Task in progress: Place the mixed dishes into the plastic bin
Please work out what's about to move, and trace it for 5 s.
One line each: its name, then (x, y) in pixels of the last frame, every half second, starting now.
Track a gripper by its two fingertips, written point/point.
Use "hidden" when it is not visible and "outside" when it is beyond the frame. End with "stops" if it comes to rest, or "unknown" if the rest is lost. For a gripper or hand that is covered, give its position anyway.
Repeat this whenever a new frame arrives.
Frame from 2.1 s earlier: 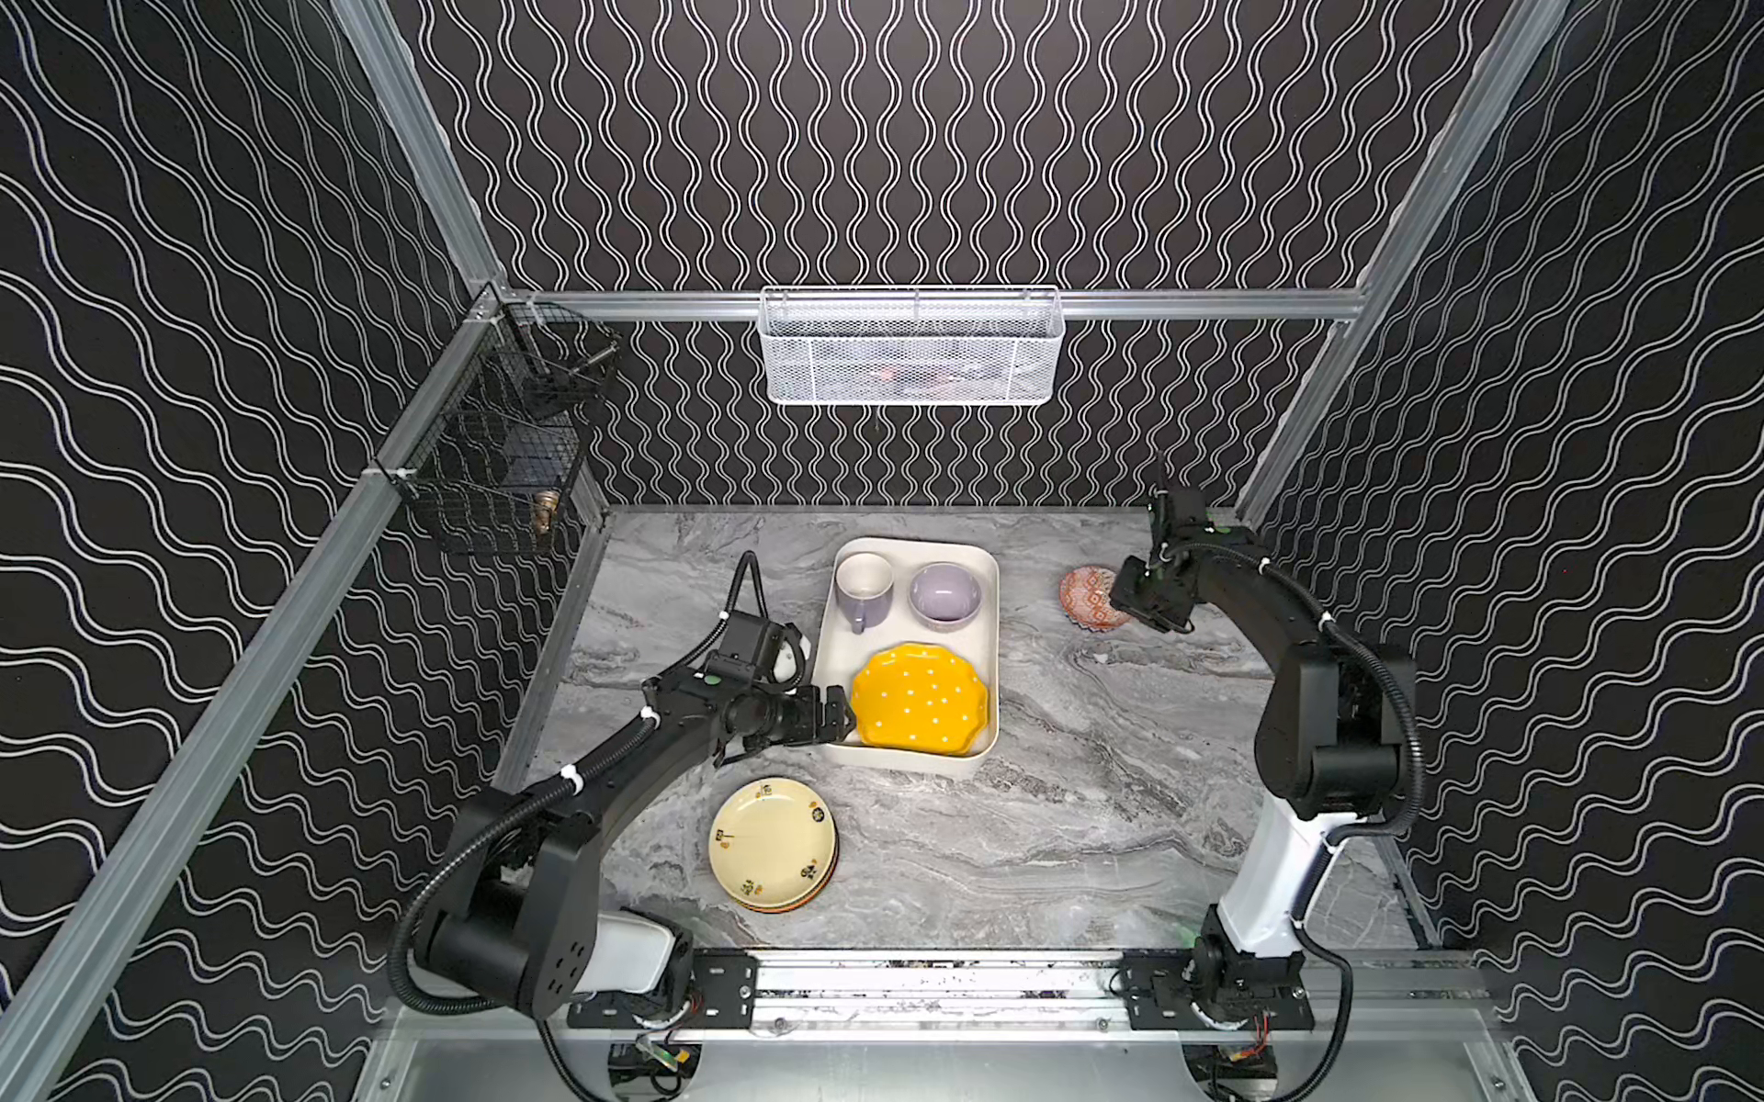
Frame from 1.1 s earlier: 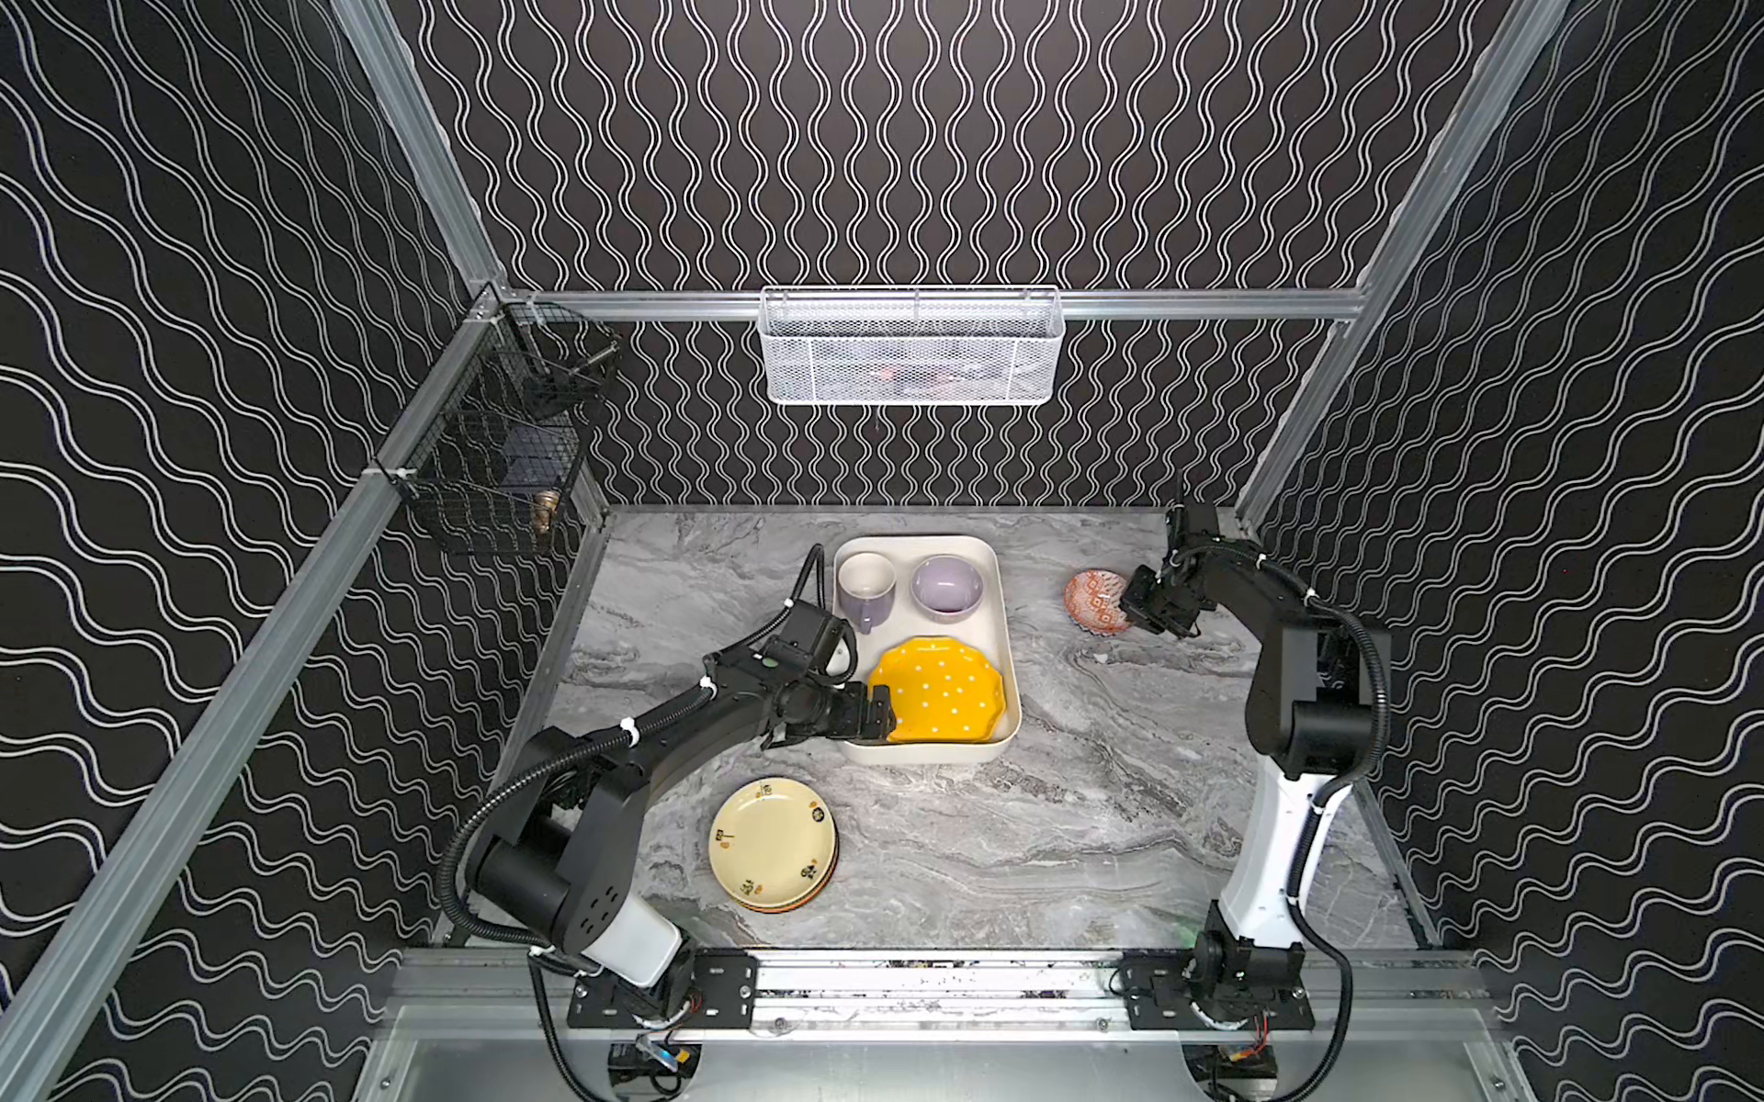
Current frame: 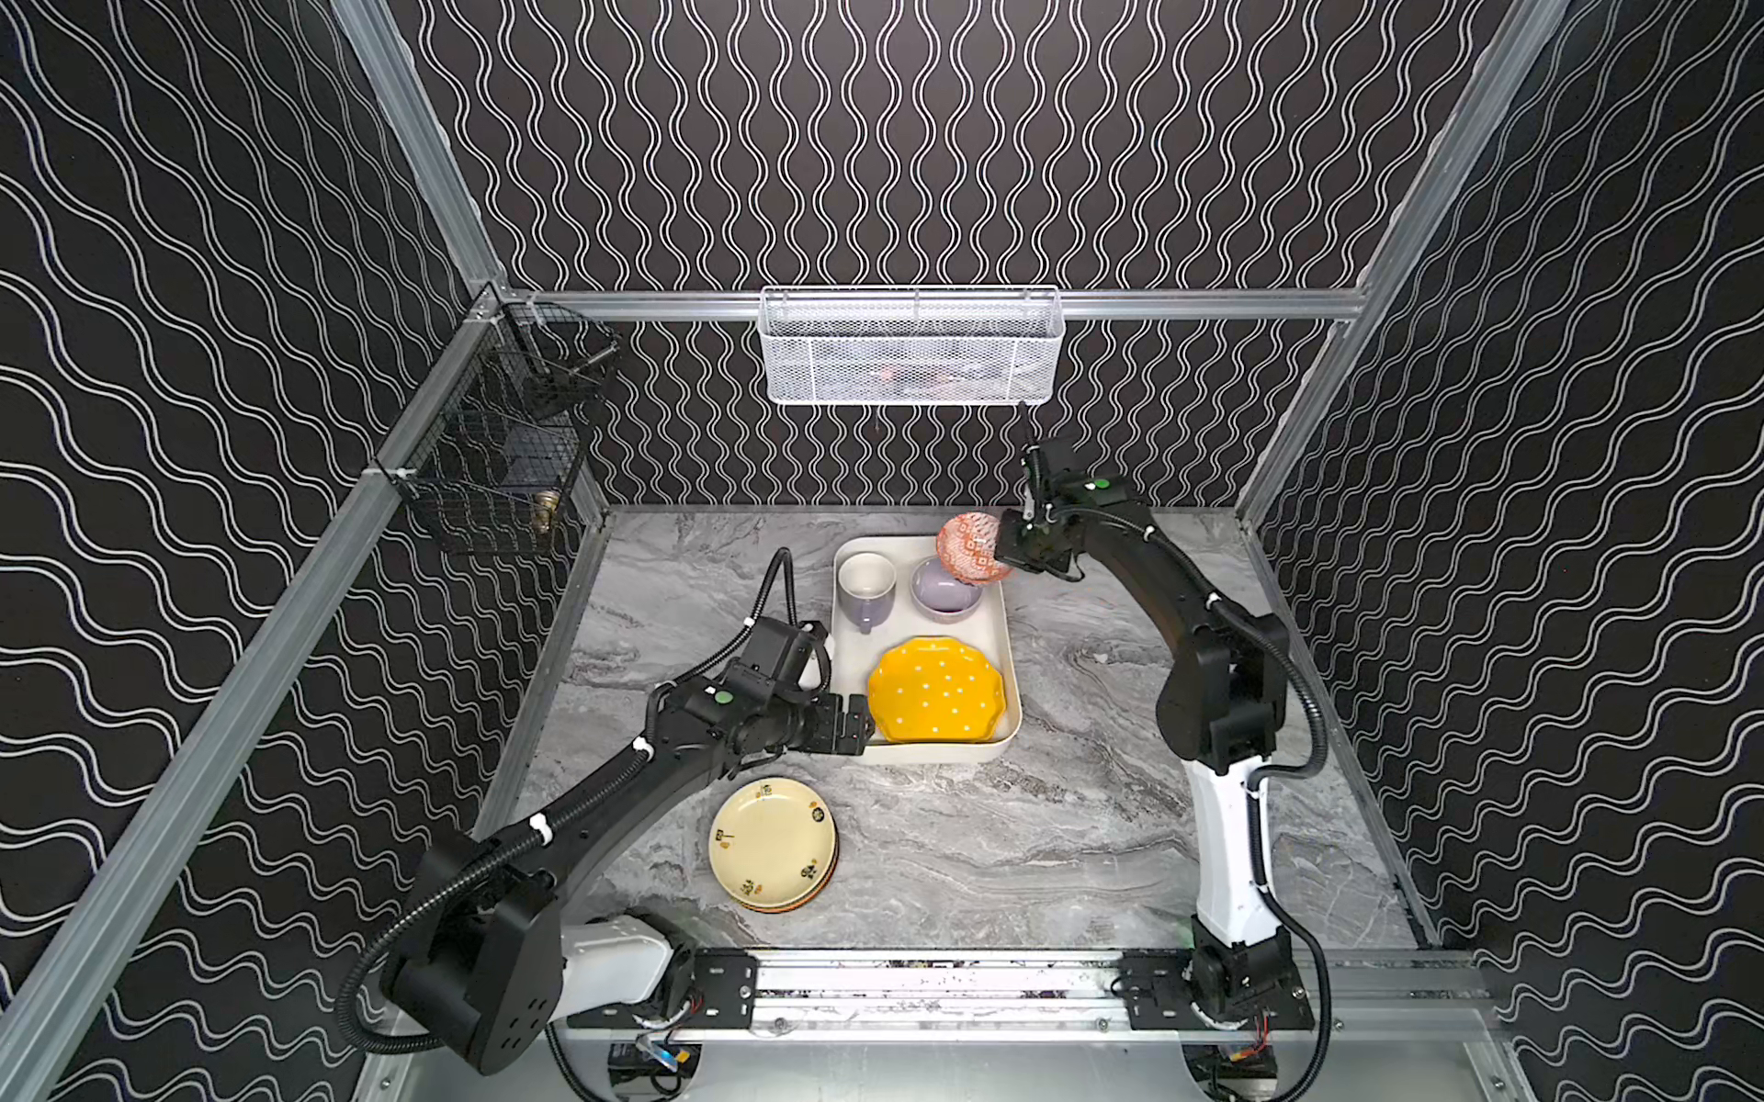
red patterned bowl: (970, 545) (949, 566) (943, 579) stops
cream floral plate: (772, 840) (772, 840) (772, 840) (772, 840) (772, 840) (772, 840) (772, 840) (772, 840) (781, 839) (804, 836) (865, 836)
orange plate: (775, 846) (775, 846) (775, 846) (775, 846) (775, 846) (775, 846) (775, 846) (775, 846) (784, 845) (807, 842) (868, 841)
robot's left gripper: (810, 723)/(872, 726) (803, 728)/(866, 732) (803, 730)/(864, 732) (801, 729)/(863, 731) (768, 759)/(834, 753) (737, 803)/(803, 777) (708, 841)/(772, 800) (699, 854)/(763, 810) (720, 861)/(784, 822) (752, 861)/(812, 835) (811, 857)/(872, 846)
robot's right gripper: (1008, 556)/(1010, 557) (979, 575)/(982, 575) (971, 580)/(980, 582) (980, 576)/(990, 578) (972, 632)/(999, 634) (972, 757)/(999, 753) (956, 802)/(980, 797) (942, 785)/(966, 779) (965, 799)/(991, 792) (976, 815)/(1001, 809) (984, 823)/(1009, 818)

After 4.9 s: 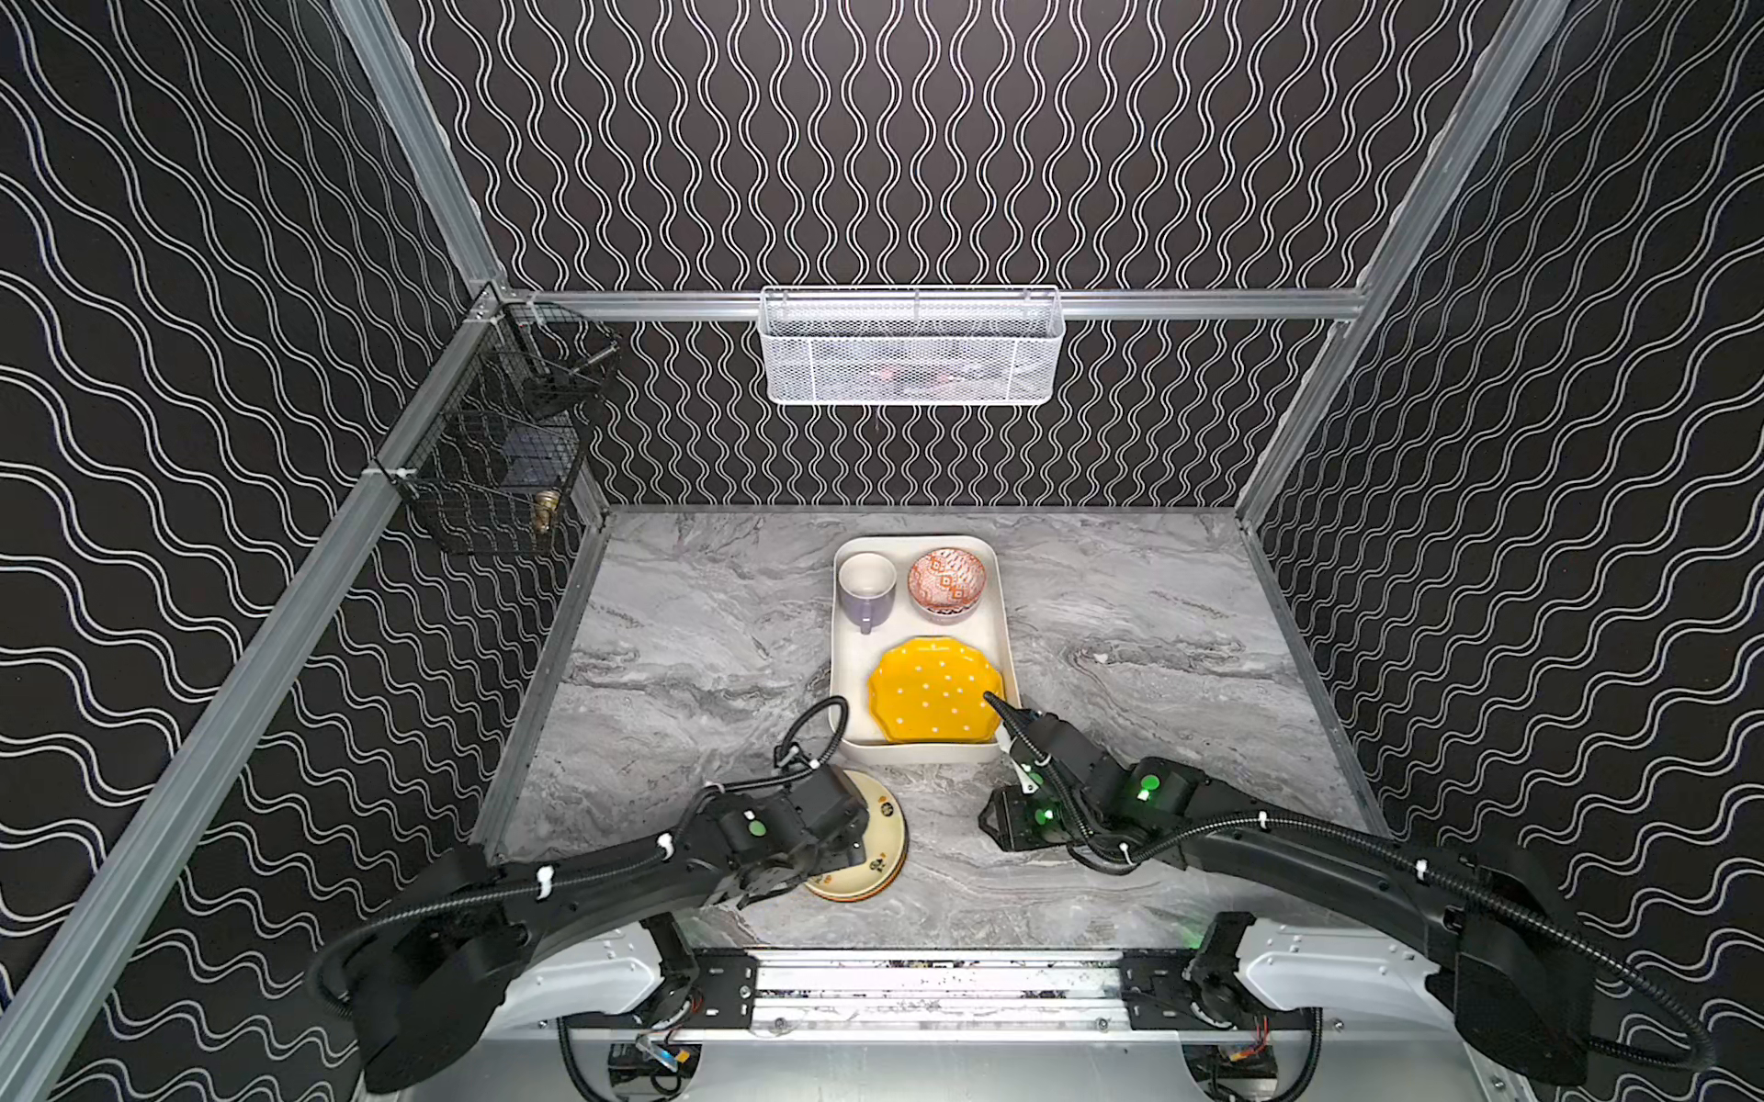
cream floral plate: (843, 832) (954, 851) (970, 860) (970, 860) (968, 860) (962, 860) (964, 861) (968, 862) (975, 862) (982, 862) (990, 861)
orange plate: (846, 838) (956, 857) (970, 865) (970, 865) (970, 865) (970, 865) (970, 865) (970, 865) hidden hidden hidden
robot's left gripper: (793, 856)/(854, 841) (897, 870)/(962, 873) (889, 885)/(961, 894) (876, 856)/(925, 859) (880, 841)/(928, 845) (874, 852)/(921, 856) (876, 853)/(918, 856) (886, 855)/(914, 857) (907, 857)/(918, 858) (920, 854)/(933, 855) (932, 853)/(943, 854)
robot's right gripper: (981, 821)/(1007, 816) (998, 838)/(1023, 834) (1009, 846)/(1030, 843) (1022, 847)/(1031, 847) (1021, 848)/(1024, 848) (1005, 857)/(1007, 857) (1001, 852)/(1003, 852) (1004, 850)/(1010, 850) (1017, 854)/(1024, 853) (1022, 860)/(1029, 859) (1031, 842)/(1058, 841)

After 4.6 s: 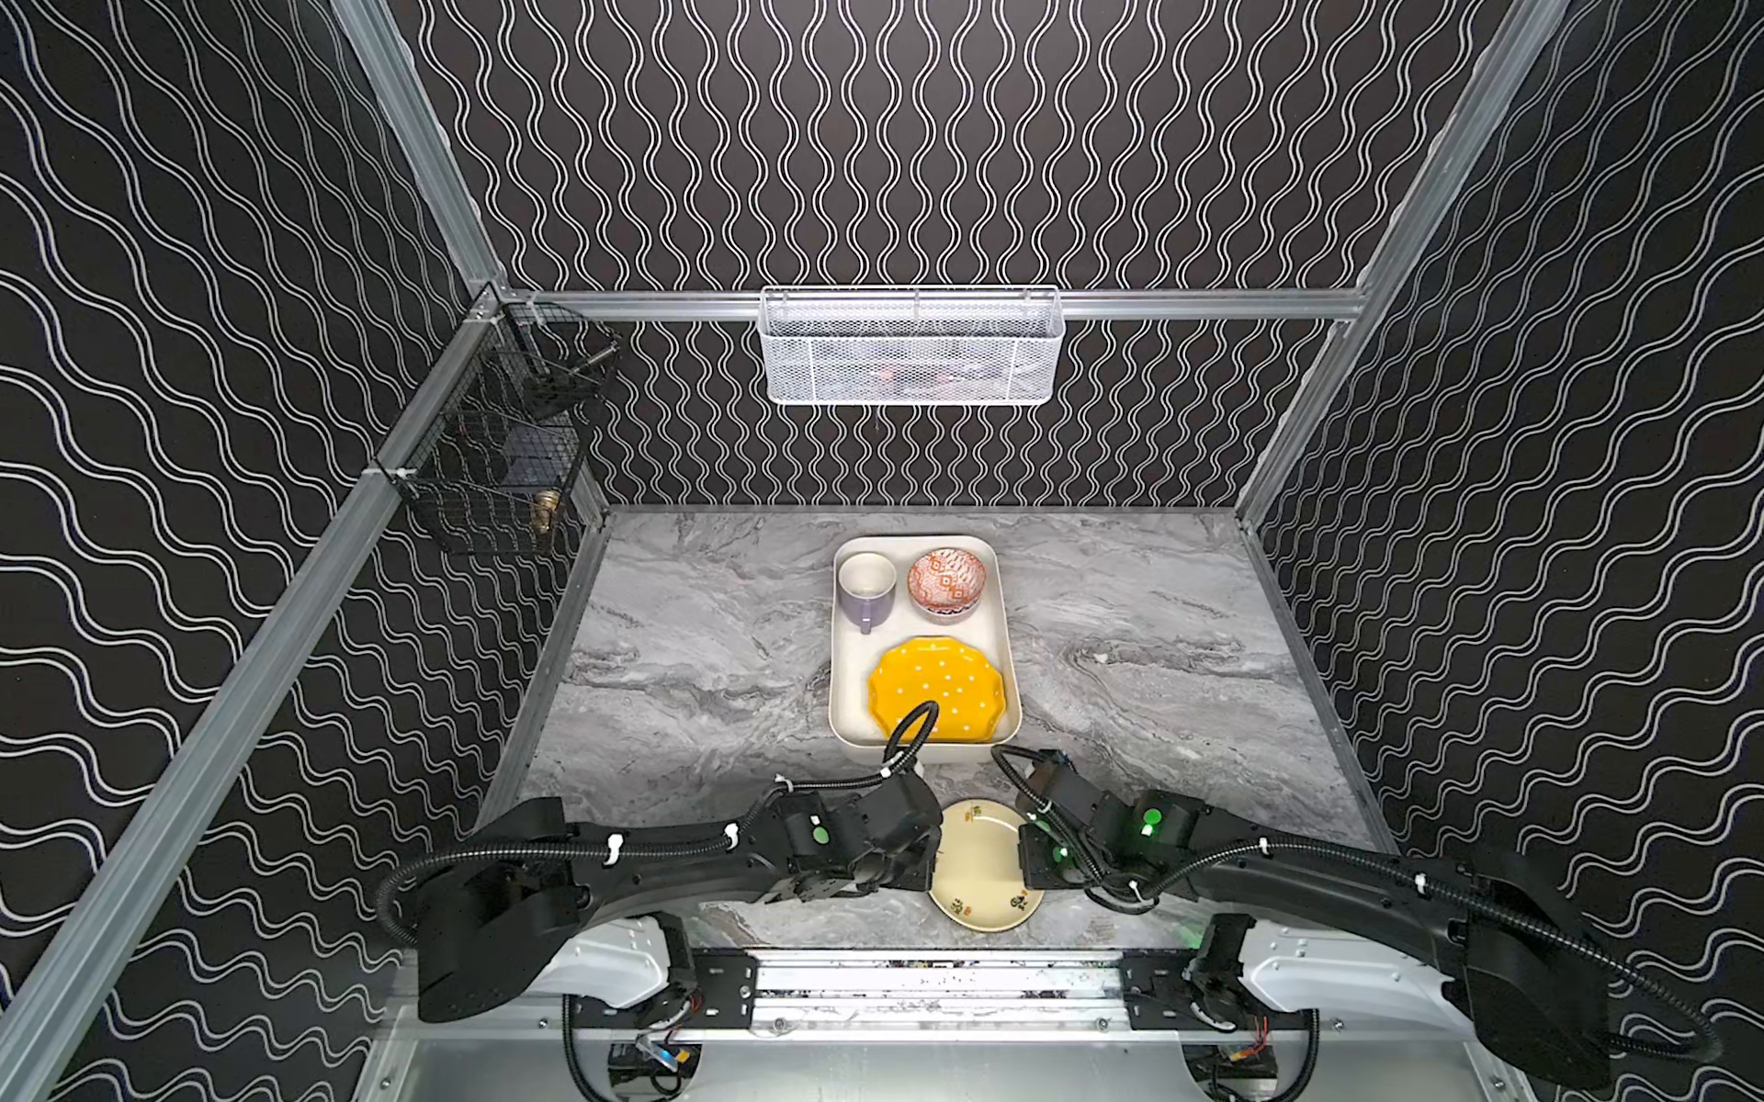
cream floral plate: (984, 862) (992, 861) (1000, 860) (1005, 856) (1001, 819) (983, 732) (955, 689) (926, 689) stops
robot's left gripper: (921, 856)/(934, 857) (937, 852)/(948, 853) (948, 852)/(959, 854) (940, 850)/(964, 854) (885, 804)/(955, 812) (809, 775)/(879, 775) (799, 771)/(868, 770) (808, 767)/(875, 765) (818, 776)/(880, 775) (887, 847)/(918, 852) (925, 865)/(955, 872)
robot's right gripper: (1021, 860)/(1029, 859) (1038, 846)/(1065, 846) (1052, 855)/(1066, 855) (1051, 840)/(1053, 840) (1060, 815)/(1063, 815) (1045, 704)/(1047, 705) (994, 667)/(996, 667) (972, 672)/(981, 672) (988, 660)/(1003, 661) (1058, 790)/(1074, 791) (1060, 809)/(1075, 810)

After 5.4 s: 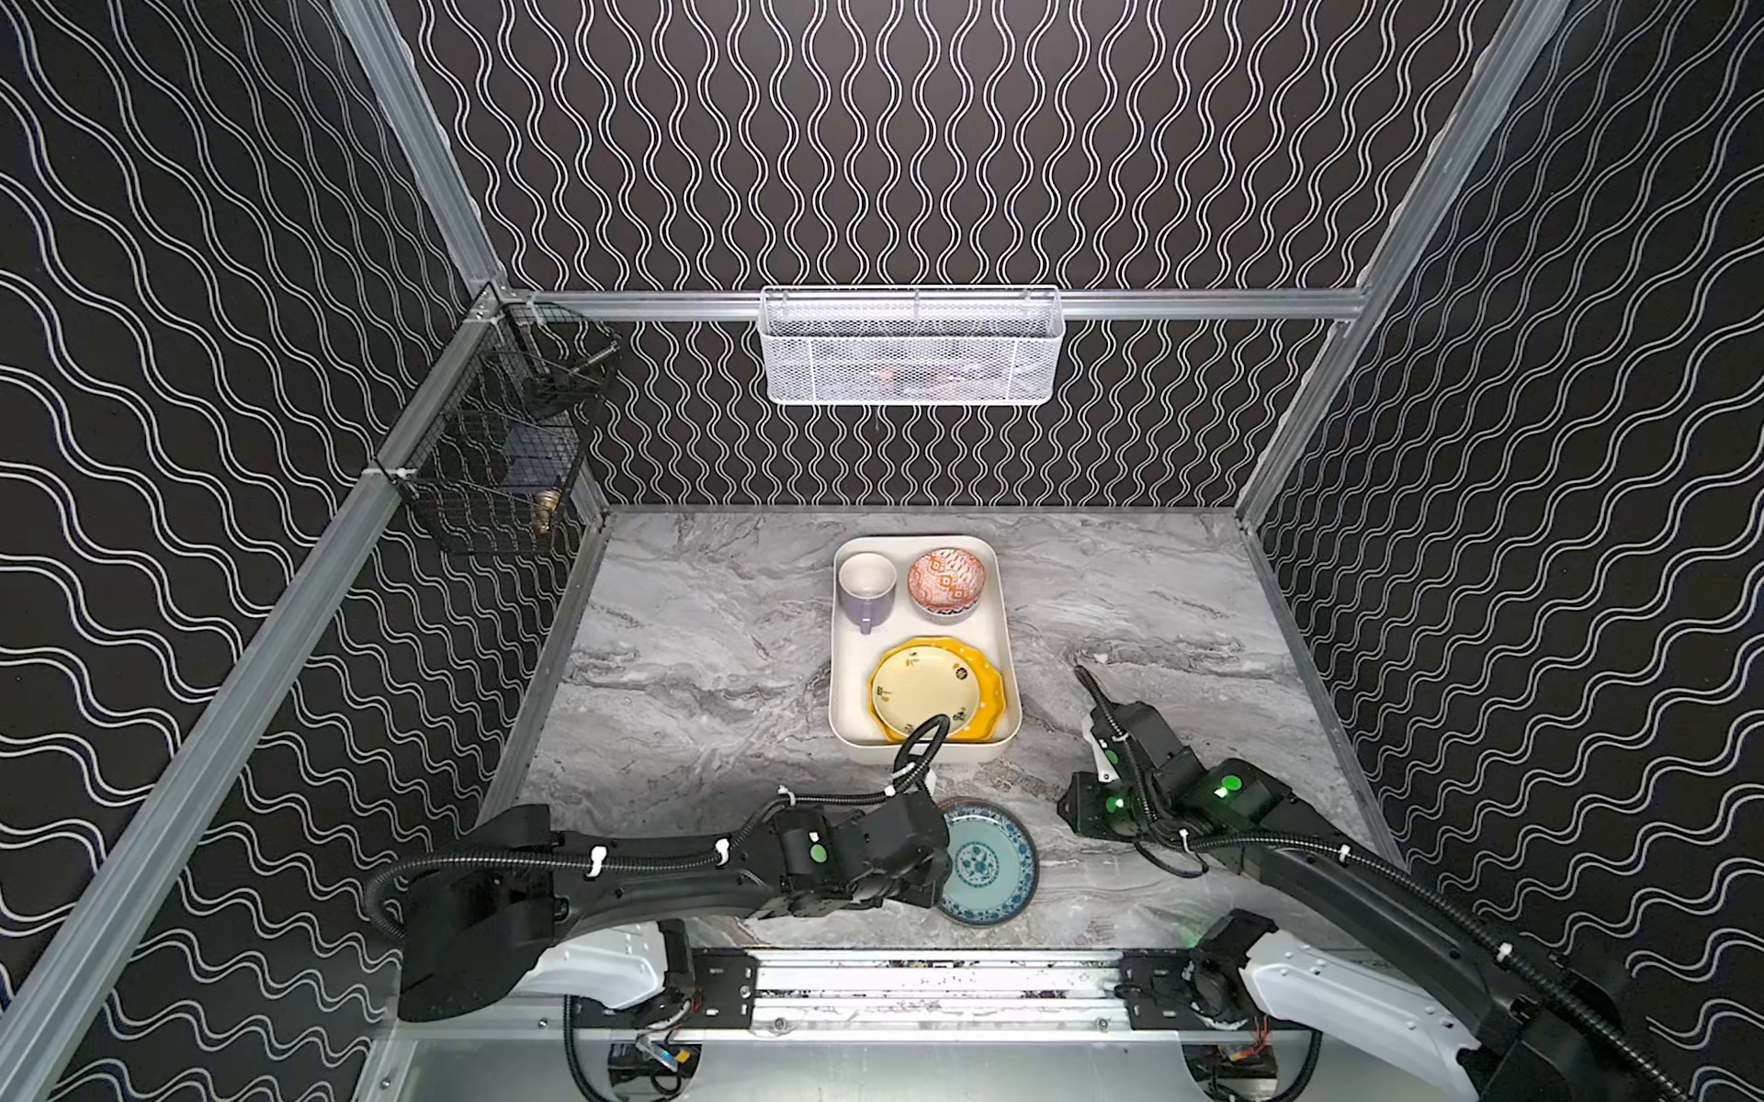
teal patterned plate: (976, 862) (976, 862) (983, 860) (984, 860) (982, 860) (981, 860) (981, 851) (989, 835) (984, 815) (967, 774) (951, 686)
robot's left gripper: (924, 862)/(953, 868) (917, 865)/(947, 871) (927, 865)/(955, 871) (938, 867)/(965, 874) (940, 870)/(967, 876) (944, 871)/(970, 878) (946, 867)/(974, 874) (876, 822)/(946, 836) (827, 806)/(900, 813) (808, 782)/(880, 784) (793, 754)/(865, 754)
robot's right gripper: (1059, 807)/(1075, 808) (1059, 808)/(1075, 809) (1058, 809)/(1074, 811) (1046, 826)/(1063, 827) (1036, 841)/(1053, 842) (1033, 846)/(1043, 847) (1039, 840)/(1040, 840) (1043, 824)/(1044, 824) (1040, 803)/(1041, 803) (1024, 762)/(1025, 762) (1007, 677)/(1008, 677)

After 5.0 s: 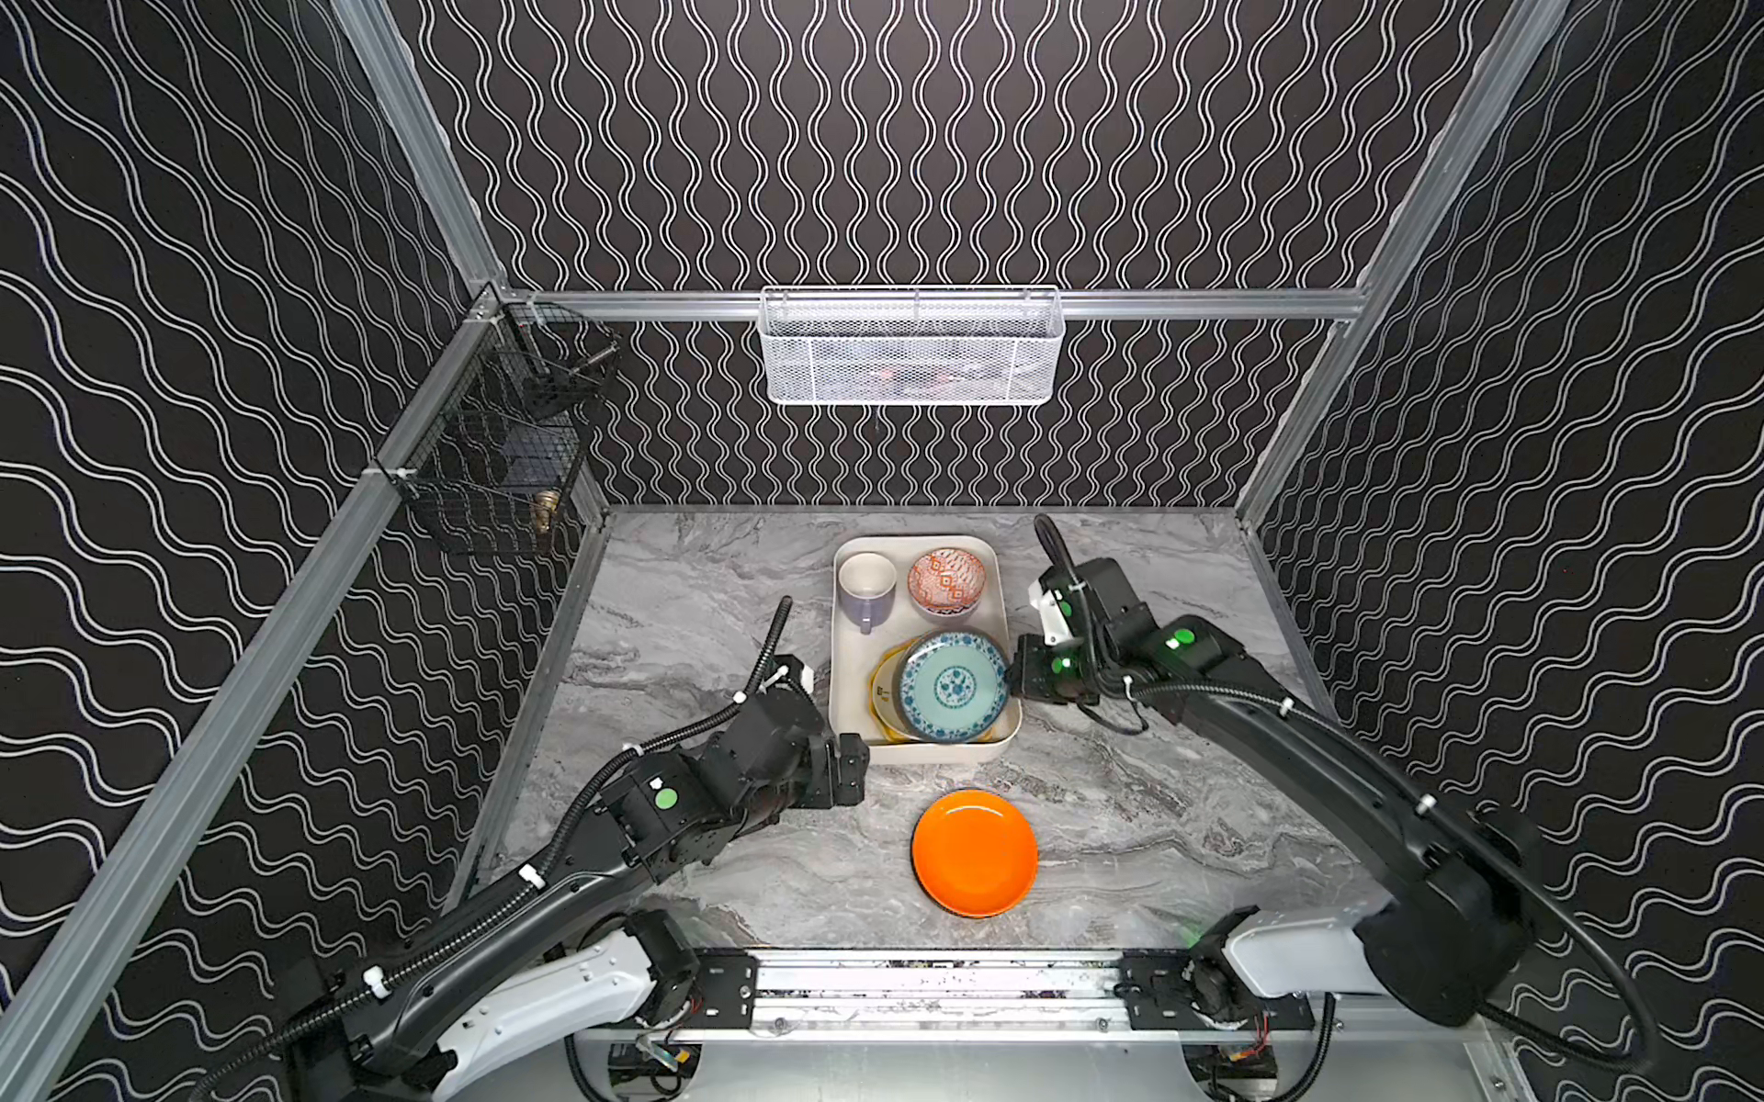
robot's left gripper: (793, 754)/(865, 754) (789, 757)/(858, 753) (789, 754)/(854, 747) (796, 756)/(860, 748) (800, 760)/(861, 753) (829, 817)/(878, 816) (866, 874)/(908, 881) (879, 864)/(921, 870) (883, 853)/(925, 859) (866, 846)/(910, 852) (839, 831)/(908, 840)
robot's right gripper: (1007, 677)/(1008, 677) (983, 674)/(984, 674) (978, 674)/(979, 675) (977, 673)/(985, 674) (980, 663)/(994, 663) (1019, 774)/(1034, 773) (1030, 829)/(1044, 829) (1025, 838)/(1027, 838) (1029, 827)/(1031, 827) stops

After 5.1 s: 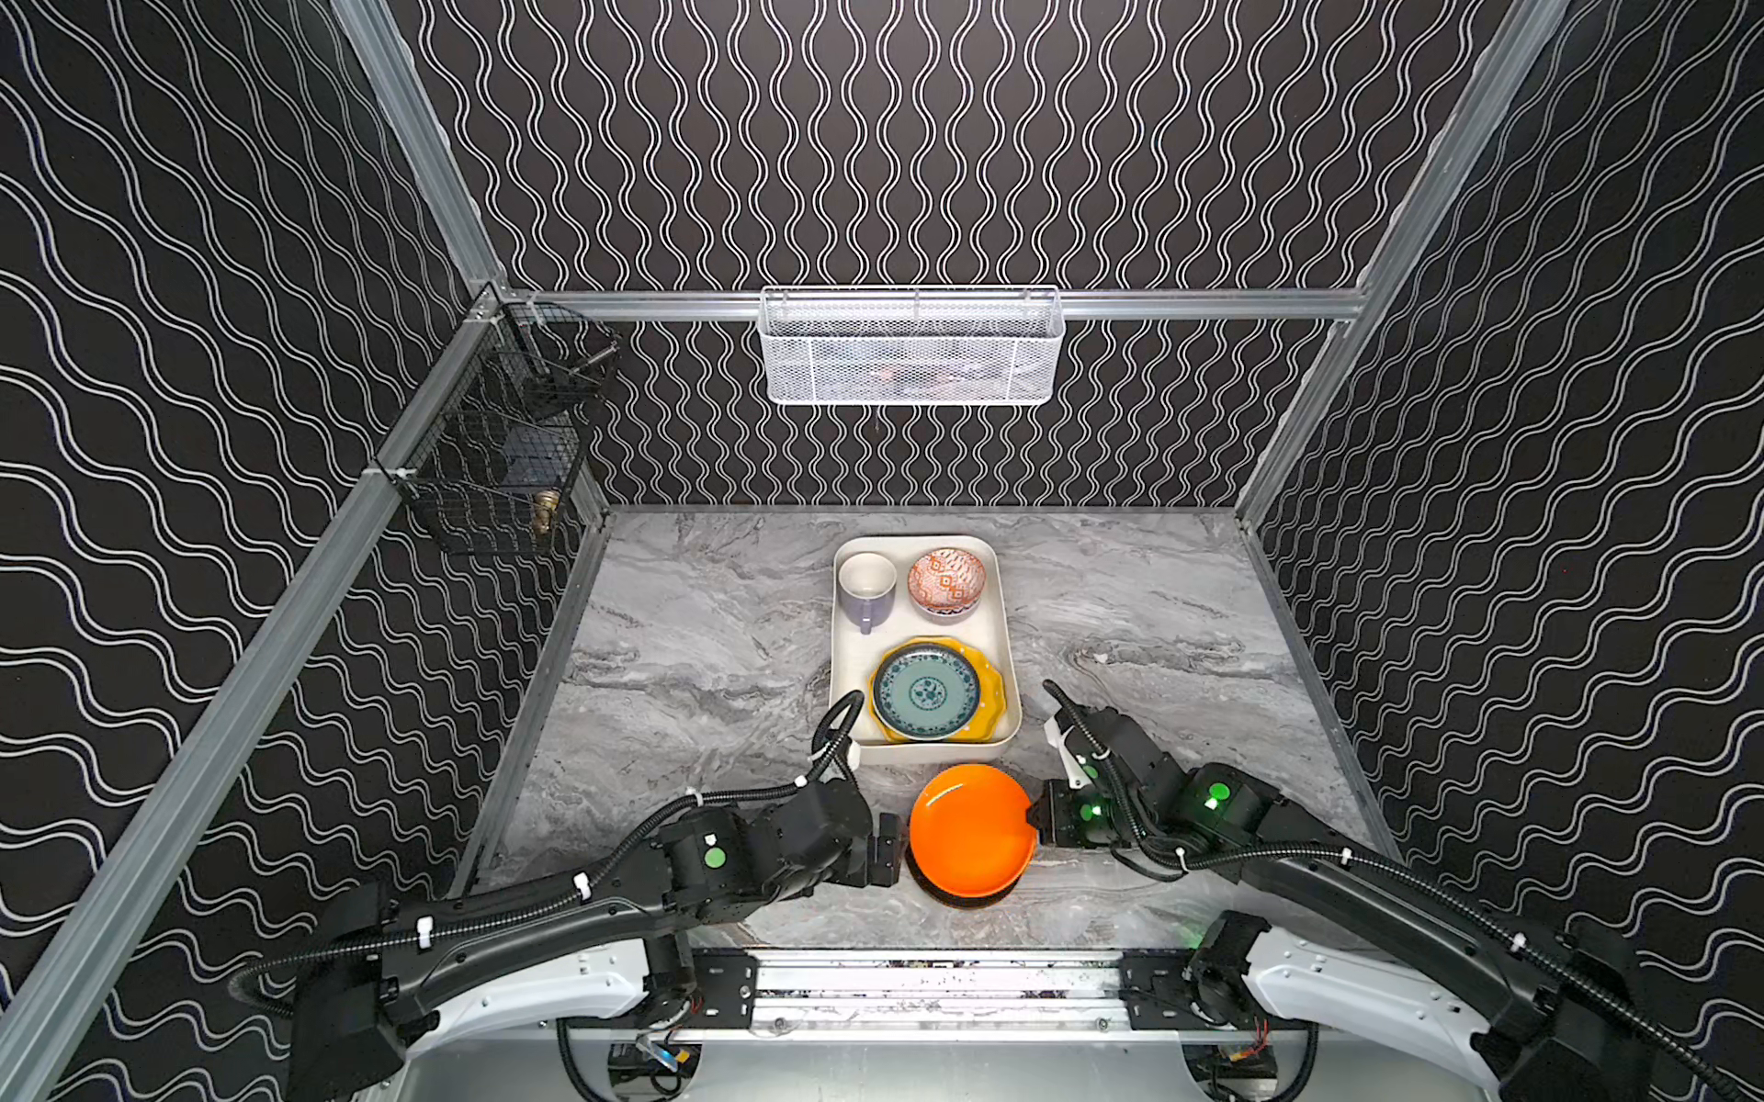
orange plate: (973, 829) (960, 767) (946, 695) (929, 680) stops
robot's left gripper: (838, 827)/(907, 835) (814, 775)/(887, 780) (780, 750)/(851, 751) (780, 749)/(847, 748) (781, 745)/(846, 741) (782, 745)/(845, 740) (787, 756)/(847, 751) (821, 865)/(875, 869) (831, 858)/(892, 862) (837, 856)/(899, 862) (838, 818)/(905, 826)
robot's right gripper: (1028, 815)/(1030, 815) (1014, 763)/(1015, 763) (1002, 679)/(1003, 679) (979, 668)/(980, 668) (973, 664)/(974, 664) (972, 674)/(982, 676) (1010, 696)/(1023, 697) (1026, 848)/(1044, 848) (1016, 848)/(1034, 849) (999, 845)/(1001, 845) (1009, 824)/(1011, 824)

